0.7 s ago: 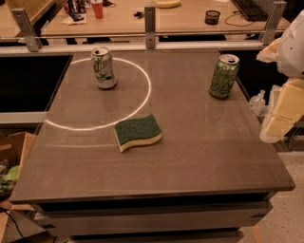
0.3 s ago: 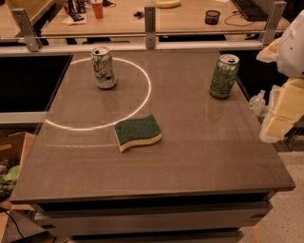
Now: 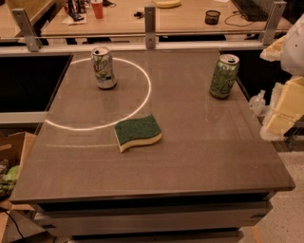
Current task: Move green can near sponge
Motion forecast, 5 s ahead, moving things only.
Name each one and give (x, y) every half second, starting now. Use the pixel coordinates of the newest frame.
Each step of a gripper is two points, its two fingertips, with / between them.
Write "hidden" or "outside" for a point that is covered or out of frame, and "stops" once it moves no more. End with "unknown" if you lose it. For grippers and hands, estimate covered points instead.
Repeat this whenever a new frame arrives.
robot gripper: (267, 135)/(262, 56) (274, 131)/(283, 65) (280, 126)/(302, 74) (282, 122)/(302, 77) (276, 121)/(302, 78) (267, 117)/(302, 76) (252, 112)/(295, 75) (239, 106)/(284, 75) (228, 101)/(272, 74) (218, 95)/(261, 71) (212, 89)/(247, 66)

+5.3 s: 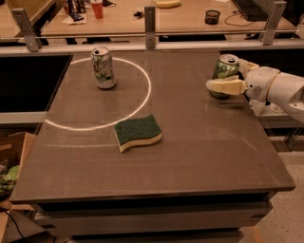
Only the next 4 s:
green soda can: (224, 77) (224, 74) (220, 74) (211, 76) (205, 78) (201, 79) (193, 82) (185, 87) (177, 93)
robot gripper: (208, 85)/(236, 62) (210, 78)/(227, 65) (206, 78)/(223, 65) (198, 80)/(214, 67) (192, 83)/(209, 69) (188, 84)/(204, 70) (180, 88)/(196, 72) (172, 93)/(188, 76) (164, 100)/(179, 82)

